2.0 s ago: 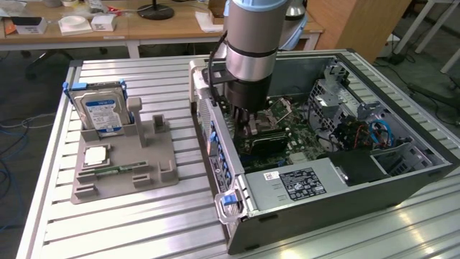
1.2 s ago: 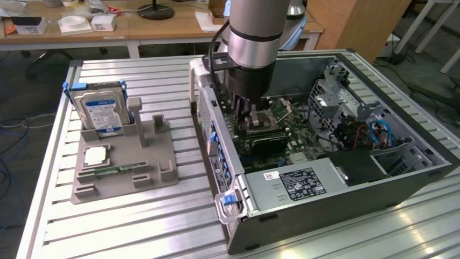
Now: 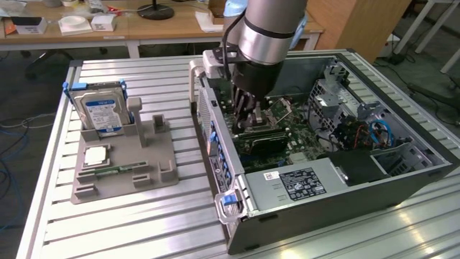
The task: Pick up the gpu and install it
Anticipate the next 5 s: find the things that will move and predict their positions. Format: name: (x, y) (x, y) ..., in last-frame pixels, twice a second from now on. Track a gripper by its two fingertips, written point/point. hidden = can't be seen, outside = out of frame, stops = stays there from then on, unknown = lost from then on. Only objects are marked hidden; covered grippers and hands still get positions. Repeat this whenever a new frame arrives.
gripper: (237, 132)/(237, 132) (237, 130)/(237, 130) (235, 129)/(235, 129) (232, 129)/(232, 129) (229, 127)/(229, 127) stops

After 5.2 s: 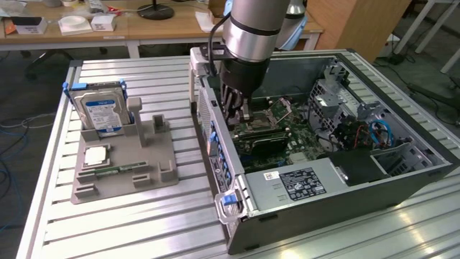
gripper: (227, 130)/(227, 130) (227, 129)/(227, 129) (226, 129)/(226, 129) (224, 129)/(224, 129) (225, 128)/(225, 128) (225, 128)/(225, 128) (228, 128)/(228, 128) (232, 127)/(232, 128) (233, 125)/(233, 125) (234, 126)/(234, 127) (237, 128)/(237, 128)

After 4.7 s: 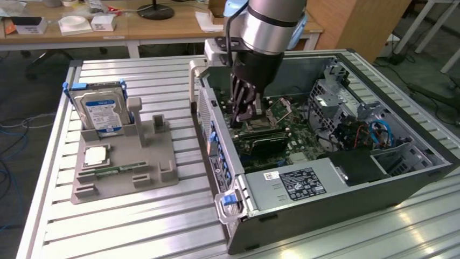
gripper: (236, 127)/(236, 127) (238, 129)/(238, 129) (235, 130)/(235, 130) (236, 131)/(236, 131) (235, 132)/(235, 132) (232, 132)/(232, 132) (231, 133)/(231, 133) (231, 135)/(231, 135) stops

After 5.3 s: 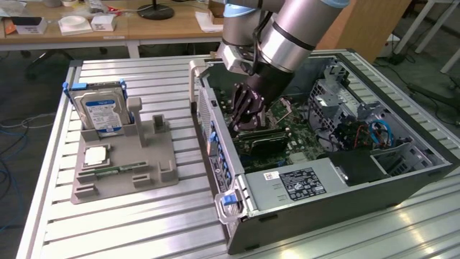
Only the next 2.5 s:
gripper: (230, 136)/(230, 136) (233, 135)/(233, 136) (233, 137)/(233, 137) (233, 138)/(233, 138) (237, 139)/(237, 139) (242, 140)/(242, 140)

